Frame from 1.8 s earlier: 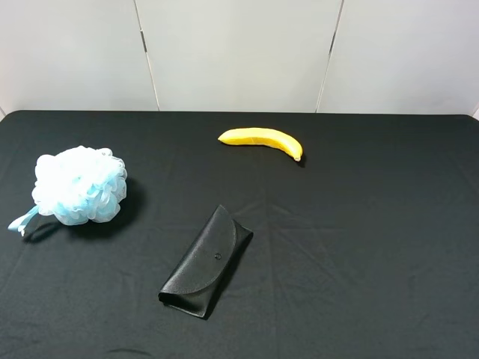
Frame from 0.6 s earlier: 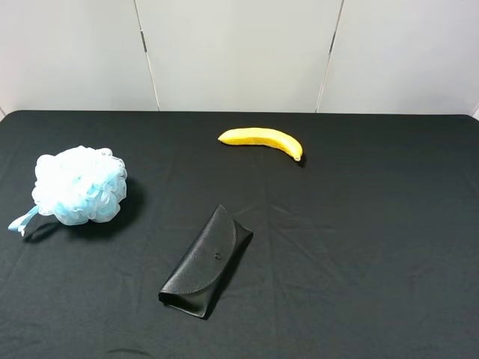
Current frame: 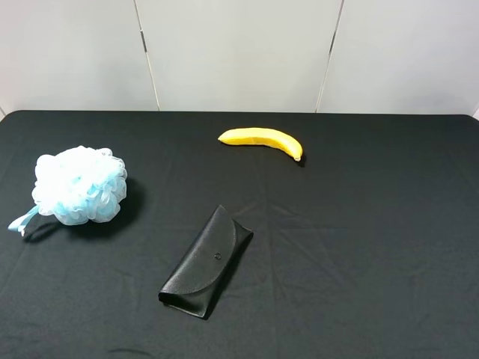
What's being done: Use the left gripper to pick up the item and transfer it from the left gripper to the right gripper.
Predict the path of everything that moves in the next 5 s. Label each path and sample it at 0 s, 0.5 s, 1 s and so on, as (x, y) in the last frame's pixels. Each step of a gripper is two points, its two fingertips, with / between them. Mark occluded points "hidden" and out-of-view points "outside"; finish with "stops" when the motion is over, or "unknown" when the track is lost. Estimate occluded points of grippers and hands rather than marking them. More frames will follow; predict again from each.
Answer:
blue bath pouf: (79, 185) (79, 185) (79, 185) (80, 187) (82, 189) (84, 179) (87, 170) (92, 149) (97, 125) (128, 114) (186, 111)
left gripper: outside outside outside (29, 170)/(93, 173) (50, 187)/(105, 192) (63, 176)/(96, 179) (76, 164)/(86, 167) (78, 142)/(85, 143) (79, 119)/(86, 117) (106, 109)/(113, 104) (160, 109)/(167, 104)

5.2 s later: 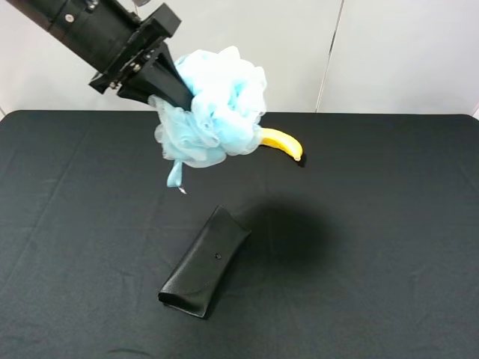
blue bath pouf: (212, 109) (234, 107) (251, 106) (251, 107) (251, 107) (247, 110) (240, 114) (234, 117) (232, 120) (228, 129) (226, 126)
left gripper: (186, 110)/(192, 105) (206, 109)/(213, 103) (222, 109)/(228, 102) (222, 109)/(228, 102) (222, 109)/(228, 103) (224, 110)/(230, 103) (226, 110)/(234, 104) (227, 111)/(235, 105) (227, 112)/(234, 105) (205, 125)/(253, 85) (189, 121)/(228, 78)
right gripper: outside outside (454, 205)/(463, 135) (374, 180)/(394, 108) (294, 155)/(326, 80) (242, 144)/(280, 71) (226, 153)/(260, 83) (230, 147)/(245, 115) (237, 143)/(242, 131) stops

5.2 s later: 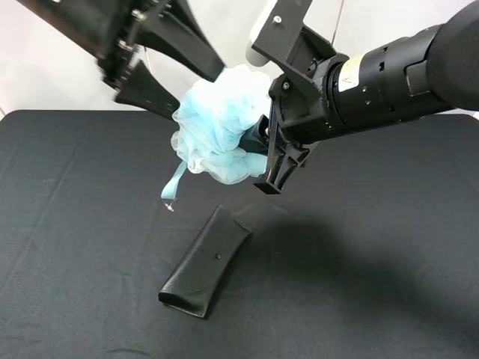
blue bath pouf: (225, 125) (224, 125) (223, 125) (223, 125) (223, 125) (222, 127) (224, 130) (226, 139) (282, 133) (348, 147) (370, 171)
left gripper: (182, 120)/(219, 76) (109, 84)/(156, 63) outside outside outside outside outside outside outside outside outside
right gripper: (237, 143)/(242, 131) (237, 143)/(242, 131) (237, 143)/(242, 131) (237, 143)/(242, 131) (237, 142)/(242, 130) (237, 143)/(242, 131) (238, 147)/(243, 135) (240, 155)/(245, 143) (289, 152)/(295, 143) (350, 161)/(358, 155) (371, 181)/(379, 178)

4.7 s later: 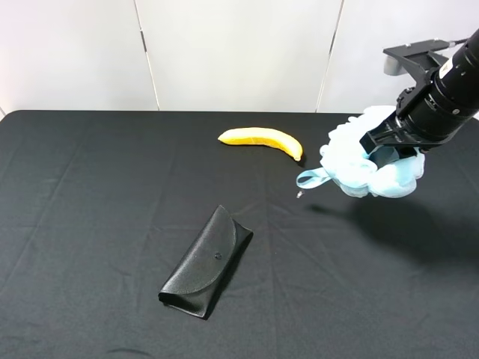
blue bath pouf: (373, 155) (368, 179) (371, 194) (375, 207) stops
right gripper: (373, 166)/(381, 162) (371, 189)/(379, 186) (369, 203)/(387, 195) (363, 204)/(411, 185) (377, 171)/(432, 153) (407, 145)/(465, 123) (440, 137)/(478, 116) outside outside outside outside

